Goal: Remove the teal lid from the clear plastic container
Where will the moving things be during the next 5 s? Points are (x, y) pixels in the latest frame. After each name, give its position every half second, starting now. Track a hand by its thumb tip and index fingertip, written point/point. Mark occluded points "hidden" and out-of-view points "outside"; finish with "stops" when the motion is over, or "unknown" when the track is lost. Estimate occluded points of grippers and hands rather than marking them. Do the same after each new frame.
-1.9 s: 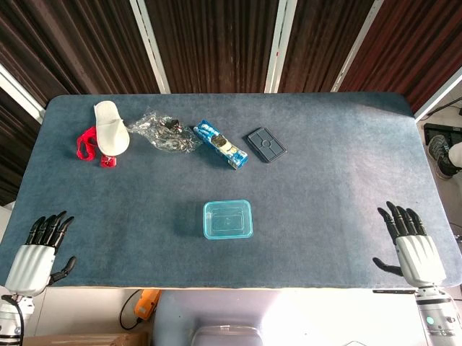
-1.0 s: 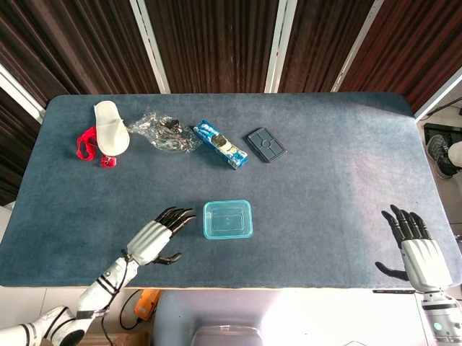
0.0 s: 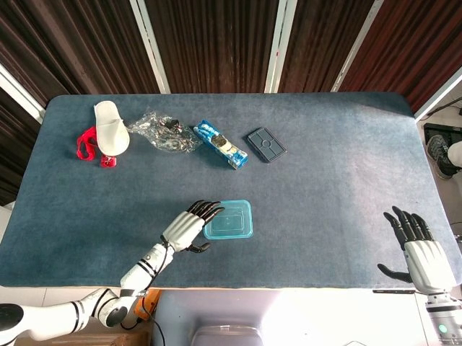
teal plastic lid: (227, 219) (227, 219) (230, 218) (232, 227) (233, 232) (233, 233) stops
clear plastic container: (227, 220) (227, 220) (230, 219) (232, 227) (233, 233) (233, 234) stops
left robot hand: (209, 244)/(224, 208) (213, 241)/(227, 203) (217, 240)/(228, 200) (218, 248)/(229, 216) (218, 253)/(230, 228) (218, 254)/(228, 232) (216, 254)/(225, 233) stops
right robot hand: (378, 265)/(384, 213) (380, 265)/(386, 213) (378, 266)/(383, 214) (354, 264)/(348, 215) (318, 262)/(301, 219) (278, 260)/(259, 232) (262, 257)/(248, 243) (260, 254)/(247, 242) (256, 254)/(243, 243) (252, 254)/(240, 243) (250, 254)/(238, 244)

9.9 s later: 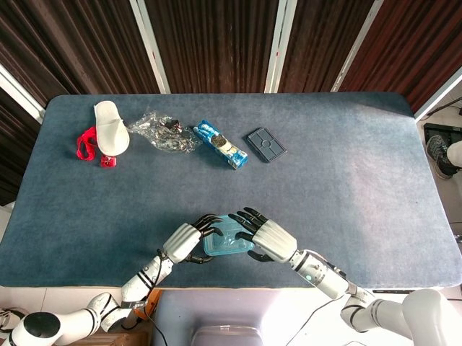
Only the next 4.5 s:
teal plastic lid: (228, 234) (228, 234) (229, 234) (229, 234) (229, 234) (229, 232) (231, 228) (243, 217) (279, 207) (290, 218)
left robot hand: (214, 257)/(223, 235) (214, 257)/(223, 236) (213, 257)/(224, 236) (213, 258)/(224, 237) (213, 258)/(224, 238) (212, 256)/(224, 234) (209, 253)/(224, 221) (188, 233)/(198, 200) (163, 225)/(169, 192) (146, 222)/(149, 187)
right robot hand: (248, 252)/(235, 239) (248, 250)/(235, 237) (245, 248)/(233, 234) (245, 248)/(235, 233) (245, 248)/(236, 232) (244, 247)/(236, 232) (243, 247)/(235, 232) (257, 238)/(252, 224) (292, 228)/(286, 213) (299, 237)/(293, 221)

